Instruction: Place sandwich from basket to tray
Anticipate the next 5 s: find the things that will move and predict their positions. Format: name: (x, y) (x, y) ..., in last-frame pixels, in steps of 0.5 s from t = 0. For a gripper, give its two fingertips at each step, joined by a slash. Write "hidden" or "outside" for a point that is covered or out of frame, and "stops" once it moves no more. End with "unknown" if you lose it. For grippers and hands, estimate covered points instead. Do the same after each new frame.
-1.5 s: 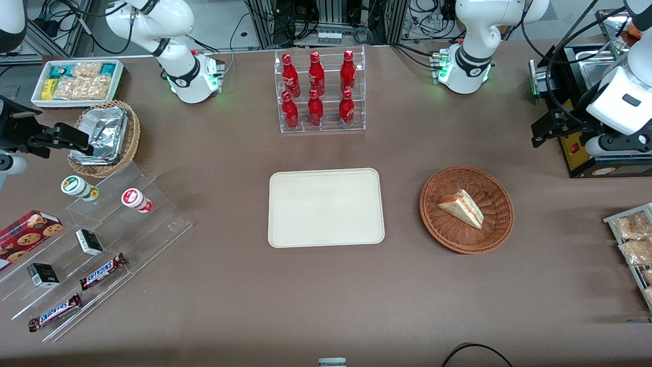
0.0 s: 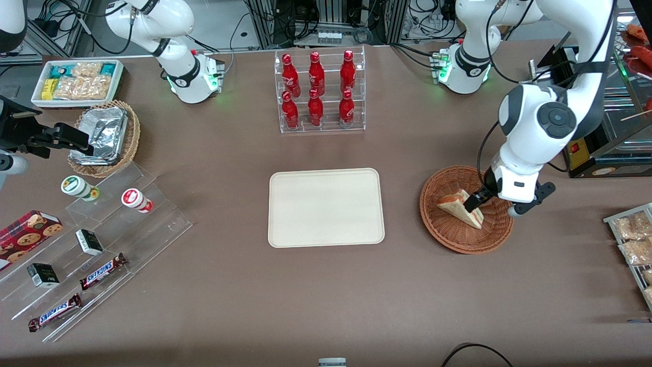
triangular sandwich: (461, 208) (461, 208) (461, 208) (464, 209) (473, 215) (449, 218) (396, 217) (340, 214) (326, 207) (321, 205) (321, 205)
gripper: (469, 209)/(491, 194) (458, 209)/(474, 189) (456, 207)/(470, 186) (453, 207)/(464, 190) (461, 209)/(465, 202) (459, 211)/(463, 207) (377, 196)/(382, 194) (334, 196)/(339, 195) (323, 193)/(328, 193) (319, 192)/(327, 192) (306, 192)/(334, 192)

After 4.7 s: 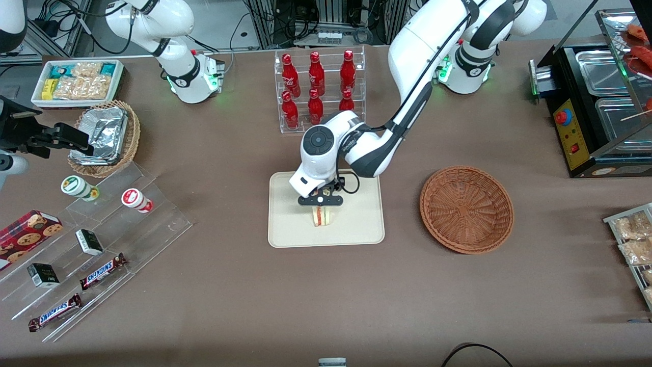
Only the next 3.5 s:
gripper: (314, 193)/(329, 192) (313, 192)/(344, 190) (366, 189)/(401, 179) (430, 186)/(465, 171) (487, 182)/(525, 172) (513, 158)/(554, 157) (551, 156)/(594, 156) (554, 155)/(598, 155)

